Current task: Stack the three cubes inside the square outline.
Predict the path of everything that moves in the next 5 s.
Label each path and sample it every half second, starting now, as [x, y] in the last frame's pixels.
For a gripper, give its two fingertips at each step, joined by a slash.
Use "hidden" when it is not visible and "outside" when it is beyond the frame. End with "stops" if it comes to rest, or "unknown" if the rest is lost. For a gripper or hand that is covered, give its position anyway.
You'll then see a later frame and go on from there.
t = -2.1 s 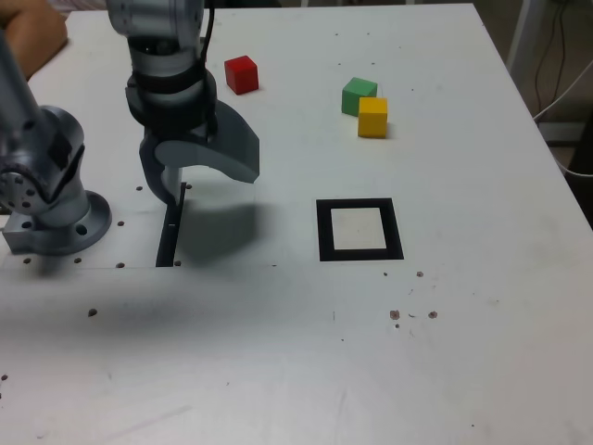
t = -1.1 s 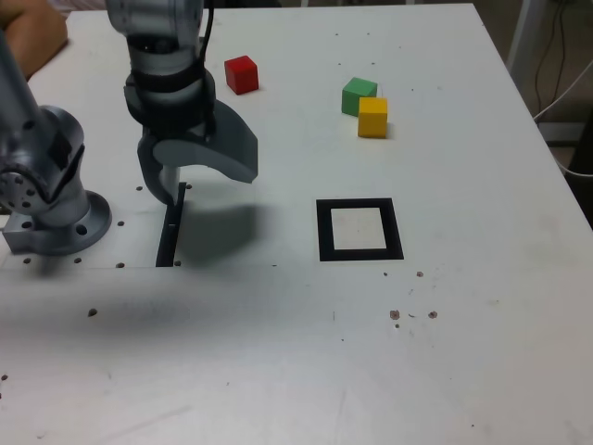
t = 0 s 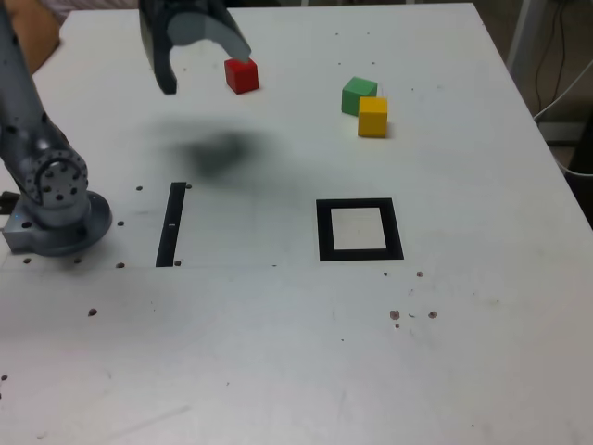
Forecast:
red cube: [242, 75] [242, 75] [242, 75] [242, 75] [242, 75] [242, 75] [241, 75] [248, 73] [267, 69] [284, 108] [311, 145]
gripper: [242, 78]/[170, 84] [252, 56]/[187, 59] [257, 52]/[199, 56] [261, 68]/[210, 74] [263, 77]/[220, 82] [262, 86]/[225, 89] [254, 85]/[229, 88] [247, 83]/[230, 85] [274, 73]/[255, 75] [294, 119]/[272, 120] [324, 155]/[300, 156]

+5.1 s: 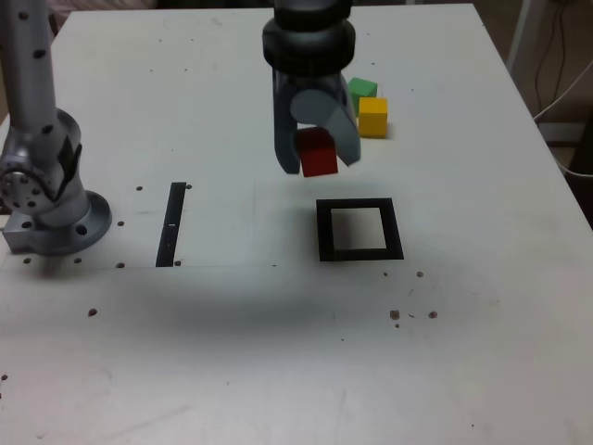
red cube: [316, 152] [334, 179] [349, 203] [352, 213] [354, 218] stops
gripper: [330, 162]/[305, 162] [360, 199]/[334, 198] [361, 212]/[335, 210] [367, 225]/[342, 223] [365, 229]/[338, 226] [411, 231]/[335, 222] [416, 223]/[337, 215] [417, 202]/[334, 197] [386, 150]/[303, 144] [381, 117]/[304, 109] [394, 119]/[323, 110]

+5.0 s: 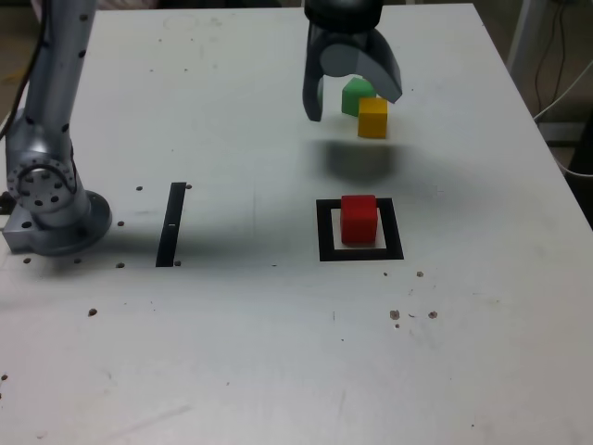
yellow cube: [372, 118] [372, 118] [374, 118] [375, 118] [376, 118] [376, 113] [374, 108] [349, 152] [351, 177] [354, 184] [356, 189]
gripper: [394, 119]/[323, 110] [416, 126]/[348, 120] [409, 131]/[356, 126] [394, 130]/[364, 128] [383, 130]/[365, 129] [384, 126]/[369, 125] [387, 120]/[369, 119] [351, 165]/[332, 164] [355, 195]/[336, 194] [363, 199]/[340, 198] [362, 206]/[340, 205]

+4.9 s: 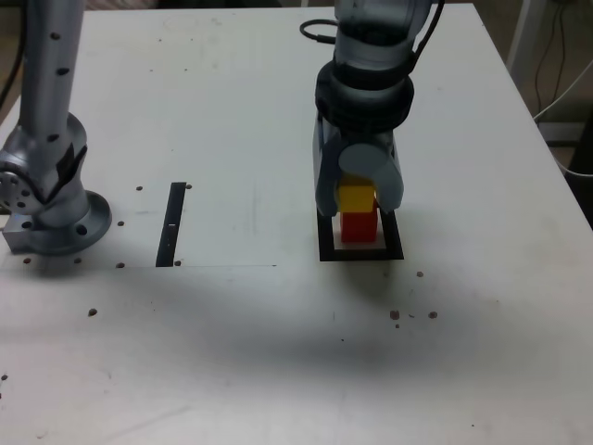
gripper: [364, 202]/[342, 201] [367, 208]/[344, 207] [383, 210]/[346, 208] [423, 206]/[339, 201] [422, 204]/[339, 200] [405, 137]/[319, 140] [377, 85]/[300, 88] [377, 70]/[306, 65] [394, 85]/[329, 70] [388, 110]/[337, 96] [375, 115]/[343, 106]

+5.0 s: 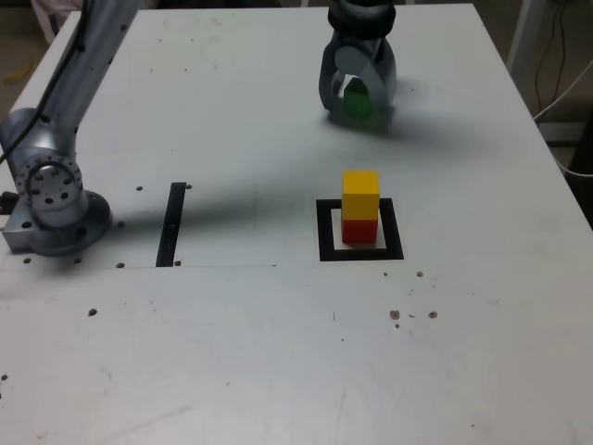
green cube: [359, 98] [352, 96] [362, 79] [370, 66] [357, 109] [353, 134] [353, 153] [355, 161] [359, 168] stops
gripper: [375, 115]/[343, 106] [358, 111]/[346, 108] [368, 93]/[356, 91] [376, 82]/[363, 81] [361, 125]/[346, 124] [358, 151]/[343, 150] [351, 170]/[336, 168] [355, 178]/[339, 177] [364, 183]/[348, 182] [362, 186]/[346, 185] [426, 190]/[339, 183]

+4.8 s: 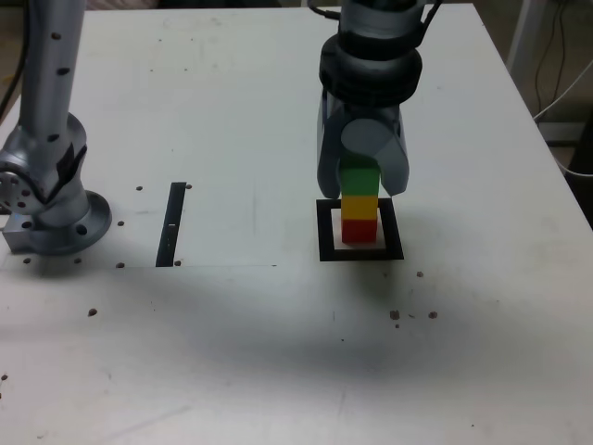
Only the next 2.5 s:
gripper: [394, 190]/[344, 186] [425, 188]/[337, 181] [429, 162]/[338, 160] [390, 146]/[296, 148] [285, 148]/[196, 144] [219, 188]/[134, 174]

